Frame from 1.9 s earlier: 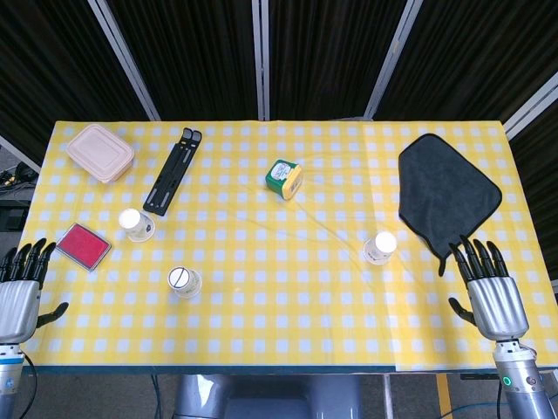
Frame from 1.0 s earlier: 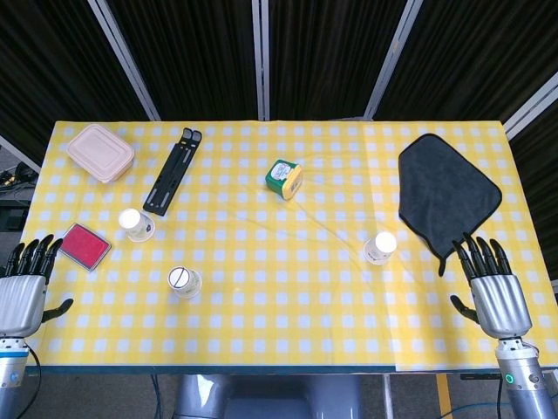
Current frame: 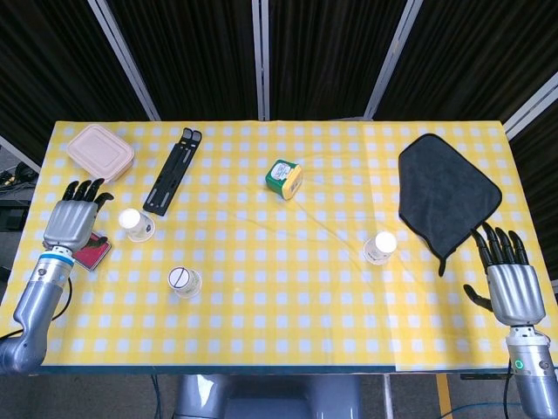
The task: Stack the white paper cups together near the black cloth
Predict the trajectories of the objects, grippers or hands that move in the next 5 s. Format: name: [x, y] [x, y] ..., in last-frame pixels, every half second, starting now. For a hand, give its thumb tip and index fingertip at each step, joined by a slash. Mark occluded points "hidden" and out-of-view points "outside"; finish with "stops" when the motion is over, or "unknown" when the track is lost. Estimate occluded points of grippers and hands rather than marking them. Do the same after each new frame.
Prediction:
white paper cup: [137, 225] [137, 225] [137, 225] [142, 223] [166, 227] [185, 253] [187, 268] [180, 271] [177, 274] [183, 281] [183, 281]
left robot hand: [106, 238]/[112, 197] [118, 237]/[125, 200] [126, 235]/[134, 202] [132, 230]/[141, 203] [153, 235]/[165, 209] [170, 261]/[187, 236] [173, 274]/[191, 251] [165, 277]/[183, 253] [162, 279]/[180, 256] [160, 290]/[187, 248] [162, 289]/[184, 255]
right robot hand: [465, 286]/[473, 230] [467, 285]/[475, 229] [469, 283]/[478, 228] [471, 283]/[482, 226] stops

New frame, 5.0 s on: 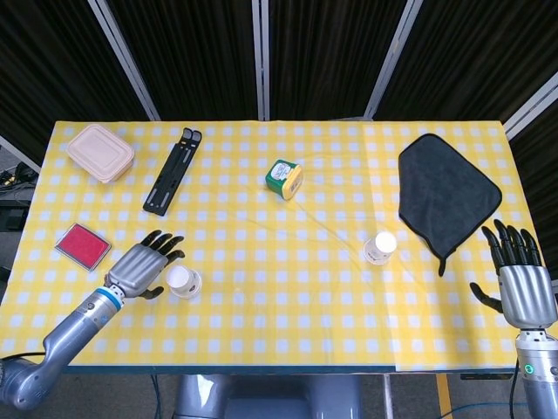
white paper cup: [183, 281] [185, 284] [198, 265] [244, 246] [290, 242] [310, 244] stops
white paper cup with black line: [184, 282] [186, 285] [200, 266] [246, 247] [291, 243] [309, 245] stops
left robot hand: [162, 289]/[184, 256] [171, 291]/[189, 267] [183, 275]/[201, 250] [231, 254]/[248, 232] [277, 248]/[294, 227] [294, 252]/[320, 217] [252, 236]/[274, 187] [167, 244]/[176, 188] [97, 281]/[96, 224] [91, 291]/[89, 232] [99, 294]/[101, 236]
right robot hand: [471, 284]/[483, 227] [472, 283]/[484, 227] [474, 281]/[488, 225] [484, 278]/[501, 221] [487, 277]/[505, 220] [487, 278]/[505, 220] [482, 278]/[499, 220] [464, 275]/[476, 218] [408, 271]/[406, 216] [340, 266]/[324, 223] [318, 260]/[303, 223]

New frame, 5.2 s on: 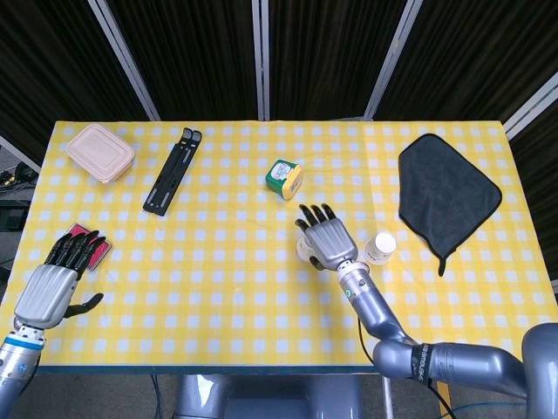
white paper cup: [312, 244] [311, 244] [310, 245] [327, 229] [371, 223] [388, 235] [386, 238] [383, 239] [384, 241] [385, 244] [382, 245]
white paper cup with black line: [311, 245] [310, 246] [308, 247] [326, 229] [370, 224] [387, 236] [385, 239] [381, 240] [383, 243] [383, 245] [381, 247]
right robot hand: [311, 258]/[296, 223] [320, 257]/[308, 225] [317, 255]/[307, 225] [336, 240]/[326, 209] [379, 236]/[372, 204] [397, 247]/[392, 215] [397, 249]/[391, 218] [392, 249]/[387, 218] [395, 252]/[389, 220] [402, 258]/[396, 220] [410, 263]/[402, 216]

